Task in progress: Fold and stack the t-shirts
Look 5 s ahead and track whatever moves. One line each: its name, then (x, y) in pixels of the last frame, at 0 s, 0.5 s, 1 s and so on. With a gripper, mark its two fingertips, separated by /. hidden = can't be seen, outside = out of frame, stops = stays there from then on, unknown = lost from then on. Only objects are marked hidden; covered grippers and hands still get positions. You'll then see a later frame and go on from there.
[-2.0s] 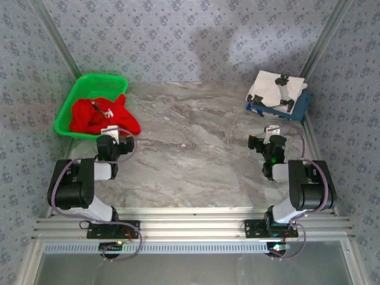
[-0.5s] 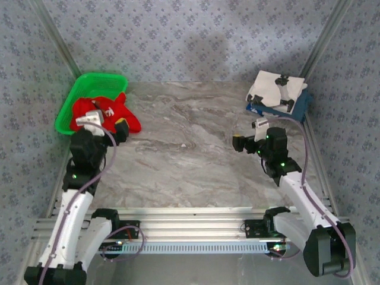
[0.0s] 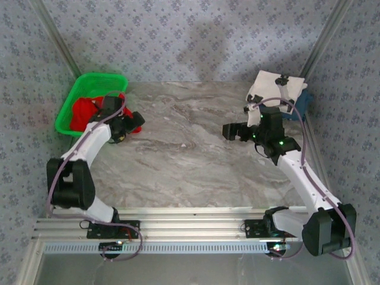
red t-shirt with bear print: (104, 116) (104, 116) (103, 116) (146, 99) (188, 82) (196, 123) (176, 141) (173, 142) (170, 141) stops
robot's left gripper: (124, 135)/(140, 122) (126, 133)/(140, 120) (132, 121)/(132, 121) (143, 60)/(143, 60) (188, 24)/(188, 24) (177, 71)/(177, 71) (144, 125)/(144, 125) (146, 133)/(159, 125) (182, 171)/(196, 166) (190, 178)/(200, 168) (190, 161)/(199, 153)
robot's right gripper: (224, 127)/(242, 125) (222, 130)/(240, 127) (225, 130)/(243, 128) (234, 124)/(252, 126) (246, 115)/(262, 122) (247, 121)/(263, 129) (198, 143)/(211, 145) (208, 148)/(222, 153) (215, 146)/(230, 152) stops

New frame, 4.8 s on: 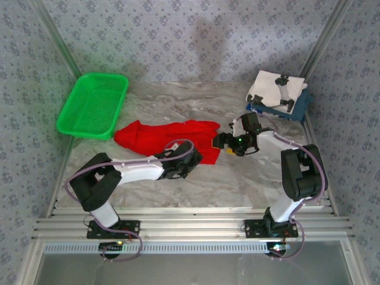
red t-shirt with bear print: (170, 141) (170, 141) (170, 141) (169, 140) (169, 140) (169, 140) (169, 140) (168, 137) (168, 125) (172, 114) (176, 105)
robot's left gripper: (190, 168)/(199, 158) (188, 165)/(197, 157) (190, 159)/(197, 152) (191, 155)/(191, 155) (189, 155)/(191, 153) (187, 159)/(189, 156) (188, 155)/(188, 155) (173, 141)/(173, 141) (94, 99)/(94, 99) (93, 73)/(93, 73) (102, 48)/(102, 48)
robot's right gripper: (213, 145)/(226, 151) (215, 145)/(227, 151) (214, 145)/(227, 151) (214, 146)/(227, 152) (206, 150)/(219, 155) (207, 150)/(219, 155) (210, 152)/(217, 154) (208, 143)/(209, 143) (230, 89)/(230, 89) (250, 77)/(250, 77) (245, 81)/(245, 81)

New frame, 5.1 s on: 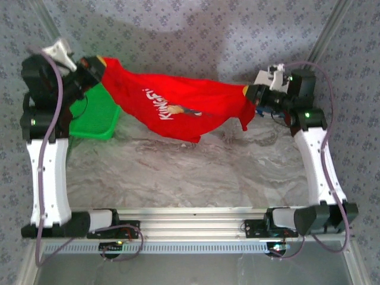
red t-shirt with bear print: (177, 102) (184, 147) (185, 153) (185, 153) (185, 153) (186, 154) (186, 154) (186, 154) (186, 154) (186, 153) (184, 151)
robot's left gripper: (102, 60)/(102, 60) (115, 120)/(115, 120) (121, 136)/(121, 136) (121, 140)/(121, 140) (121, 139)/(121, 139) (115, 133)/(115, 133) (118, 131)/(118, 131) (125, 130)/(125, 130) (125, 130)/(125, 130) (126, 131)/(126, 131) (125, 133)/(125, 133)
robot's right gripper: (244, 90)/(244, 90) (234, 143)/(235, 143) (224, 134)/(232, 139) (231, 181)/(240, 185) (227, 174)/(230, 175) (232, 170)/(233, 170) (229, 184)/(230, 184) (216, 155)/(222, 158) (222, 159)/(230, 165) (217, 161)/(223, 167) (218, 163)/(218, 164)

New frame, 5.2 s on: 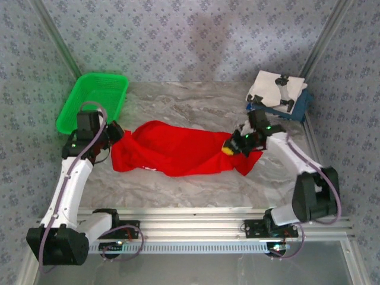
red t-shirt with bear print: (183, 150) (186, 115) (182, 98) (192, 85) (190, 58) (175, 75) (180, 114) (187, 141) (187, 150) (187, 151) (188, 147)
robot's left gripper: (120, 130)/(120, 130) (95, 68)/(95, 68) (80, 29)/(80, 29) (109, 10)/(109, 10) outside (110, 29)/(110, 29) (118, 135)/(118, 135) (111, 175)/(111, 175) (110, 190)/(110, 190) (113, 169)/(113, 169) (113, 160)/(113, 160)
robot's right gripper: (223, 149)/(223, 150) (268, 88)/(268, 88) (300, 48)/(299, 49) (281, 35)/(281, 35) (288, 19)/(288, 20) (281, 62)/(281, 63) (261, 139)/(261, 139) (261, 170)/(261, 171) (262, 183)/(262, 184) (256, 167)/(256, 168) (256, 159)/(256, 159)

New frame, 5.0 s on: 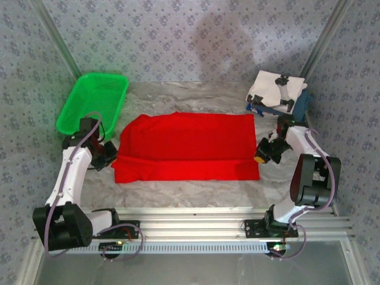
robot's left gripper: (113, 160)/(113, 160) (117, 157)/(117, 157) (122, 149)/(124, 148) (113, 156)/(126, 146) (119, 180)/(126, 172) (119, 179)/(122, 176) (112, 180)/(113, 179) (115, 186)/(122, 177) (119, 180)/(121, 177) (113, 184)/(114, 183) (114, 174)/(123, 164)
robot's right gripper: (256, 159)/(256, 160) (255, 160)/(255, 160) (253, 156)/(255, 157) (252, 149)/(263, 157) (248, 172)/(256, 179) (250, 174)/(255, 179) (257, 177)/(258, 177) (259, 179)/(260, 179) (259, 179)/(260, 179) (261, 180)/(261, 180) (251, 170)/(262, 177)

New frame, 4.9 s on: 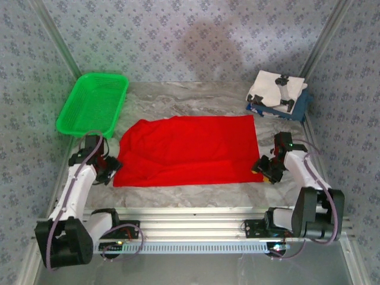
red t-shirt with bear print: (189, 152) (189, 152) (189, 152) (189, 152) (189, 152) (189, 152) (189, 152) (189, 152) (189, 152) (191, 157) (195, 166)
robot's left gripper: (111, 177)/(119, 168) (137, 189)/(144, 178) (142, 179)/(146, 169) (144, 178)/(146, 173) (148, 164)/(148, 163) (156, 148)/(156, 148) (162, 147)/(165, 145) (149, 141)/(160, 131) (137, 169)/(141, 164) (132, 184)/(136, 179) (125, 168)/(134, 157)
robot's right gripper: (254, 172)/(263, 179) (230, 159)/(245, 168) (216, 161)/(232, 167) (215, 161)/(231, 166) (215, 161)/(231, 166) (215, 161)/(231, 166) (215, 161)/(231, 167) (216, 161)/(233, 167) (221, 161)/(236, 167) (223, 169)/(239, 175) (227, 165)/(247, 173)

